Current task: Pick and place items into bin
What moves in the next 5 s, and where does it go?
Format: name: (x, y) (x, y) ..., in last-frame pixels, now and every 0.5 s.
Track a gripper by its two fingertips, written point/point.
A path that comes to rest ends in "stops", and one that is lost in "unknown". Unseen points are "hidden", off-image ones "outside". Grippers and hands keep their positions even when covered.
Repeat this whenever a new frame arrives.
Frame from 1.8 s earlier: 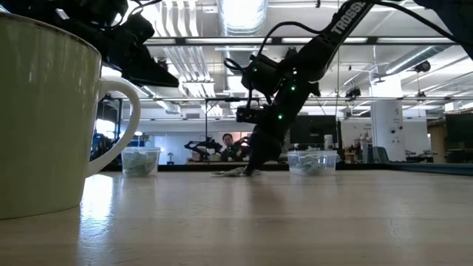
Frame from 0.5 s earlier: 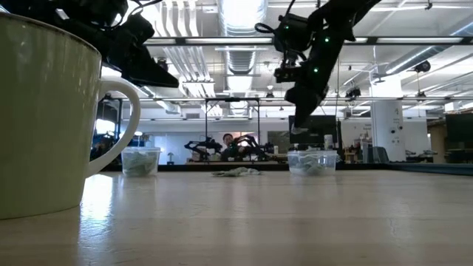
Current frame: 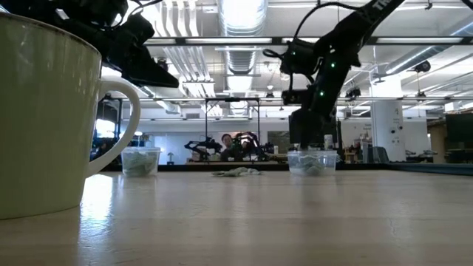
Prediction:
small pale packet: (223, 174) (223, 174) (223, 174) (223, 174) (223, 174) (223, 174) (223, 174) (223, 174) (223, 174) (221, 172) (212, 158)
robot's left gripper: (179, 86)/(178, 83) (179, 86)/(178, 83) (179, 86)/(178, 83) (185, 108)/(184, 106) (216, 142)/(218, 141) (228, 154)/(231, 156) (216, 169)/(219, 171) (218, 171)/(221, 172) (221, 184)/(225, 186) (221, 179)/(222, 179) (212, 166)/(212, 166)
robot's right gripper: (303, 147)/(303, 147) (301, 153)/(301, 153) (299, 145)/(303, 143) (293, 123)/(295, 123) (294, 135)/(294, 134) (297, 141)/(296, 139) stops

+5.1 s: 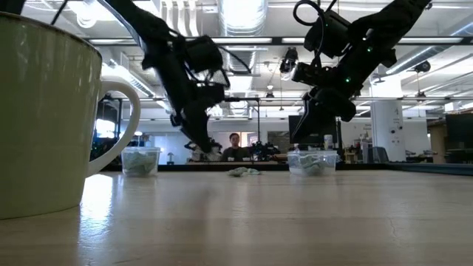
small pale packet: (210, 155) (166, 148) (139, 145) (140, 151) (140, 155) stops
robot's left gripper: (209, 157)/(209, 157) (161, 129)/(161, 129) (140, 147)/(140, 147) (140, 148)/(141, 149) (153, 131)/(156, 134) (215, 125)/(217, 124) (232, 157)/(235, 157) (232, 169)/(237, 170) (232, 172)/(236, 173) stops

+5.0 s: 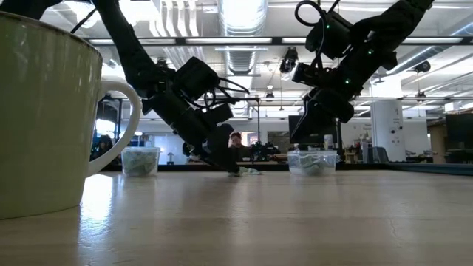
small pale packet: (236, 173) (240, 169) (240, 168) (236, 160) (218, 130) (189, 134) (160, 139) (137, 145) (137, 153) stops
robot's left gripper: (234, 173)/(239, 173) (237, 182)/(242, 183) (238, 182)/(241, 183) (239, 180)/(239, 180) (220, 129)/(220, 129) (162, 126)/(162, 126) (134, 143)/(134, 144) (134, 144)/(134, 146) (141, 125)/(144, 130) (153, 92)/(157, 91) (154, 83)/(155, 81)
robot's right gripper: (294, 140)/(293, 139) (294, 140)/(293, 139) (294, 140)/(294, 139) (294, 140)/(294, 140) (295, 141)/(294, 140) (295, 141)/(294, 140) (294, 141)/(294, 140) (294, 141)/(294, 140) (293, 140)/(293, 139) (287, 136)/(287, 135) (265, 106)/(266, 106)

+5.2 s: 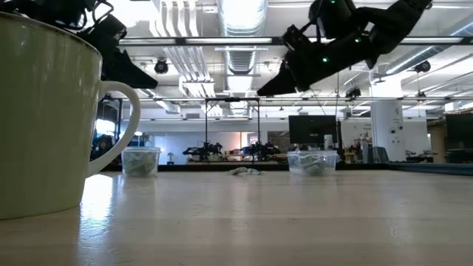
small pale packet: (239, 171) (239, 171) (239, 171) (239, 171) (238, 171) (238, 162) (253, 148) (290, 136) (299, 143) (301, 152) (302, 153)
robot's left gripper: (155, 86)/(156, 84) (158, 90)/(159, 89) (157, 101)/(158, 101) stops
robot's right gripper: (259, 96)/(260, 97) (233, 137)/(234, 136) (231, 163)/(235, 160) (237, 170)/(242, 168) (241, 171)/(244, 170) (242, 170)/(242, 170) (254, 143)/(254, 143) (305, 129)/(305, 129) (311, 146)/(311, 146) (311, 147)/(313, 146) (294, 140)/(298, 138)

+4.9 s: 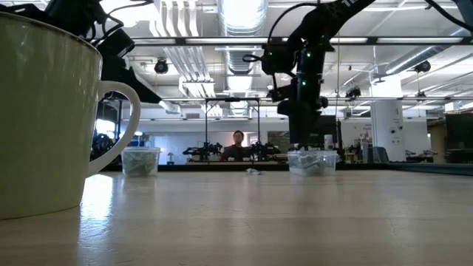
small pale packet: (253, 171) (253, 171) (253, 171) (253, 171) (253, 171) (253, 171) (253, 171) (255, 170) (277, 159) (298, 149) (308, 148)
robot's right gripper: (302, 142)/(305, 140) (258, 137)/(260, 138) (259, 170)/(263, 169) (259, 172)/(264, 170) (256, 170)/(261, 167) (256, 174)/(263, 172) (256, 176)/(262, 175) (259, 175)/(259, 175) (269, 139)/(269, 139) (306, 137)/(306, 137) (311, 148)/(313, 146)

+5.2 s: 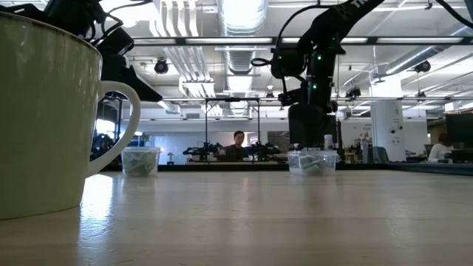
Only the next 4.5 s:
robot's left gripper: (160, 100)/(161, 99) (164, 90)/(166, 88) (168, 80)/(169, 77) (169, 78)/(169, 73) (168, 80)/(168, 76) stops
robot's right gripper: (310, 147)/(314, 144) (295, 127)/(298, 125) (288, 86)/(288, 88) (308, 56)/(302, 61) (325, 42)/(321, 47) (350, 29)/(345, 35) (359, 26)/(354, 33) (366, 23)/(360, 29) (379, 28)/(372, 34) (380, 37)/(372, 43)

